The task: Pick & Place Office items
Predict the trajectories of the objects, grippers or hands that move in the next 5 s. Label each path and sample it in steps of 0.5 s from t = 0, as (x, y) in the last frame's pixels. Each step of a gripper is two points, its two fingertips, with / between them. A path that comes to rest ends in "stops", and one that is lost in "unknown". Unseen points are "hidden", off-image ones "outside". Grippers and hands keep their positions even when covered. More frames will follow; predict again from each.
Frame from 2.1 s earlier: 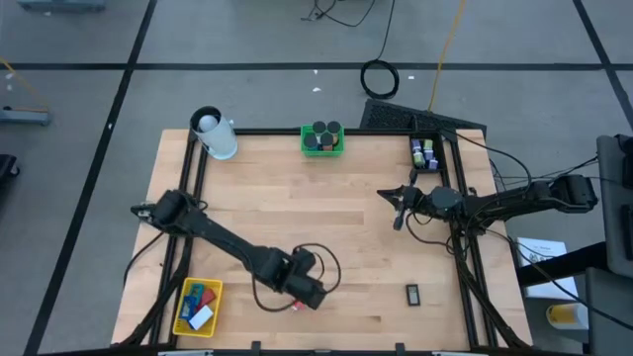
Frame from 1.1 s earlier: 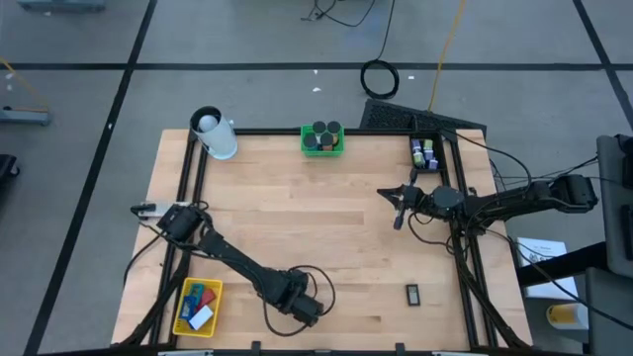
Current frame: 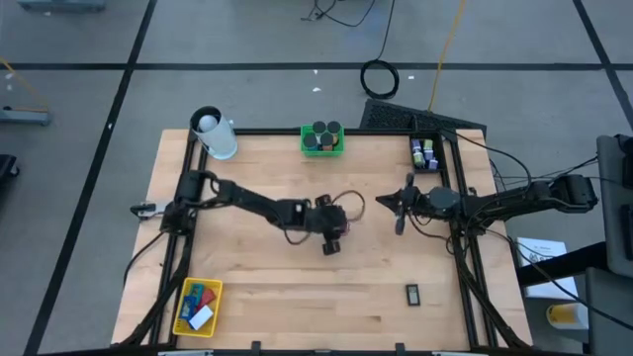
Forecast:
red and white glue stick: hidden (351, 218) (352, 217) (354, 216) (355, 214) (361, 206) (383, 174) hidden hidden hidden hidden
robot's left gripper: (343, 221)/(345, 229) (351, 218)/(350, 226) (355, 216)/(354, 224) (357, 216)/(355, 224) (356, 215)/(354, 228) (344, 202)/(342, 219) (336, 198)/(337, 208) (333, 202)/(333, 203) (333, 206)/(333, 207) stops
robot's right gripper: (376, 197)/(376, 197) (366, 208)/(367, 200) (352, 220)/(356, 202) (349, 219)/(351, 207) (349, 217)/(350, 209) (354, 211)/(355, 203) (374, 175)/(378, 169) (406, 138)/(413, 135) (416, 132)/(423, 129) (424, 145)/(431, 142) (424, 146)/(434, 142)

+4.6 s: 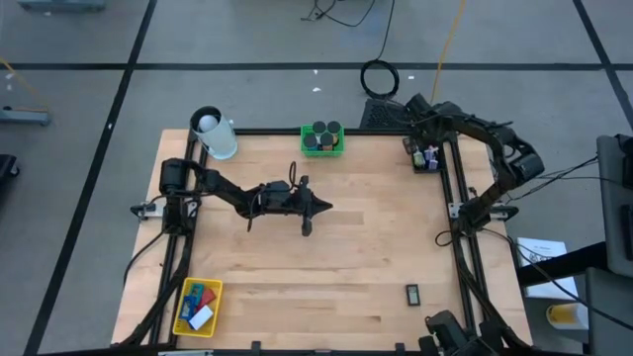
robot's left gripper: (332, 206)/(332, 206) (332, 208)/(332, 210) (333, 207)/(333, 207) (317, 200)/(317, 200) stops
robot's right gripper: (425, 145)/(432, 143) (424, 146)/(435, 142) (410, 147)/(412, 147) (394, 172)/(394, 172) (392, 202)/(392, 202) (398, 254)/(400, 253) (409, 284)/(421, 282) (409, 293)/(426, 291) (406, 304)/(422, 301) (413, 304)/(423, 302) (413, 303)/(422, 300)

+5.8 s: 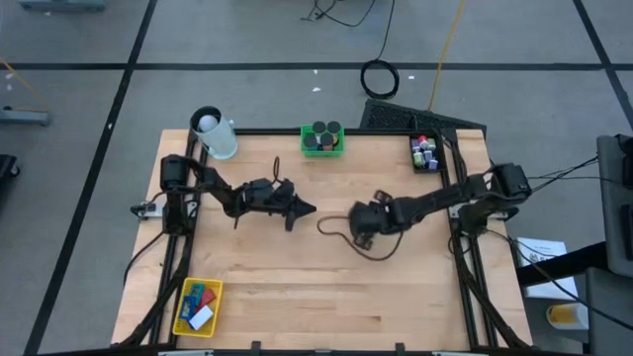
black eraser: hidden (336, 215) (333, 213) (332, 217) (332, 218) (330, 213) (301, 224) hidden hidden hidden hidden
robot's left gripper: (316, 208)/(316, 209) (319, 203)/(319, 215) (332, 202)/(334, 218) (340, 207)/(339, 223) (343, 215)/(341, 225) (342, 209)/(340, 218) (318, 215)/(318, 224) (262, 248)/(265, 256) (221, 285)/(226, 291) (209, 298)/(218, 302) (204, 286)/(215, 289)
robot's right gripper: (363, 224)/(367, 215) (336, 222)/(339, 214) (333, 220)/(334, 211) (333, 224)/(333, 214) (333, 226)/(332, 215) (342, 227)/(344, 207) (379, 207)/(381, 201) (380, 209)/(380, 209) stops

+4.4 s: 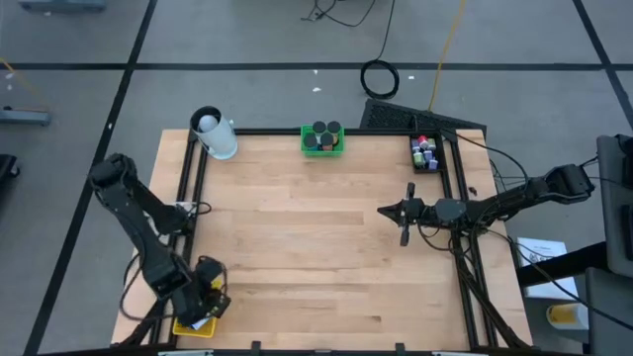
robot's left gripper: (211, 295)/(219, 300) (205, 287)/(215, 290) (196, 285)/(212, 290) (199, 284)/(210, 288) (196, 282)/(211, 290) (204, 282)/(208, 284) (239, 266)/(239, 267) (303, 227)/(303, 228) (283, 199)/(283, 200) (262, 193)/(262, 194) (253, 192)/(253, 192)
robot's right gripper: (379, 212)/(379, 212) (379, 211)/(379, 211) (379, 211)/(379, 211) (379, 211)/(379, 211) (379, 211)/(379, 211) (380, 212)/(380, 212) (379, 212)/(380, 212) (380, 214)/(380, 214) (383, 204)/(383, 204) (394, 196)/(394, 196) (399, 191)/(399, 191)

